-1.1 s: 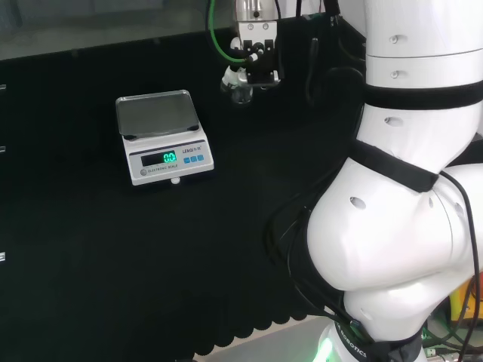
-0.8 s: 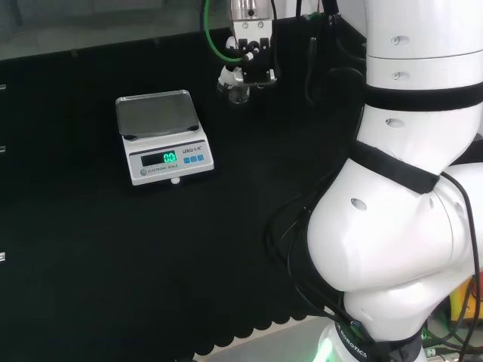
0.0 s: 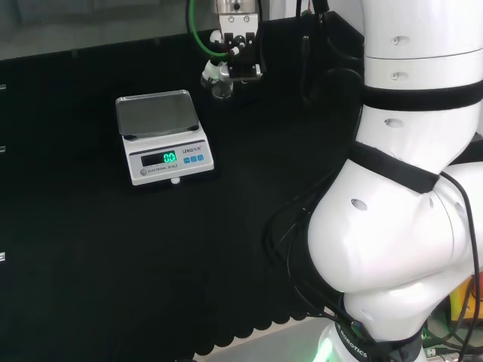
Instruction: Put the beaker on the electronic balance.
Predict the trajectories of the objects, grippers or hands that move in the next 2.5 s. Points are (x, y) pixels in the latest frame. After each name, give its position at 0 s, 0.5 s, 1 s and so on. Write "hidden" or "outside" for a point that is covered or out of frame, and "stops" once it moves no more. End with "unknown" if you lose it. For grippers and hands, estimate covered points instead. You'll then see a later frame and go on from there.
clear glass beaker: (223, 84) (204, 84) (181, 81) (165, 92) (160, 108) (160, 107)
robot's hand: (212, 76) (193, 78) (168, 75) (150, 88) (146, 101) (152, 94)

